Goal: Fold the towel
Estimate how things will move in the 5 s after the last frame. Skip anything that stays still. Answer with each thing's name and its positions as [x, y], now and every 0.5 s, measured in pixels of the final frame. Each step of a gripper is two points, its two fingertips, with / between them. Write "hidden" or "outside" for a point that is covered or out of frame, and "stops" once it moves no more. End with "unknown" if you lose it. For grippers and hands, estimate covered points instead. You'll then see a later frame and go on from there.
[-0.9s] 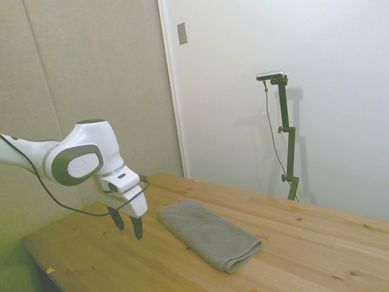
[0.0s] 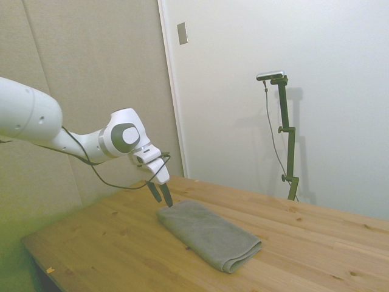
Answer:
gripper: [170, 205]/[160, 201] [179, 197]/[171, 195] [172, 198]/[163, 197] [173, 205]/[165, 204] [178, 208]/[169, 207] [180, 210]/[172, 210] [180, 212]/[175, 212] [178, 212]/[178, 212] [179, 204]/[179, 204] [187, 197]/[187, 197] [192, 199]/[192, 198]

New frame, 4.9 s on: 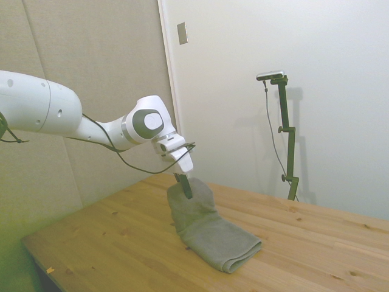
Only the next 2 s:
gray towel: [210, 228] [216, 233] [221, 239] [224, 245] [224, 245]
gripper: [191, 197]/[191, 197] [204, 206]/[204, 206] [213, 222]/[212, 222] [222, 230]/[219, 228] [217, 232]/[211, 226]

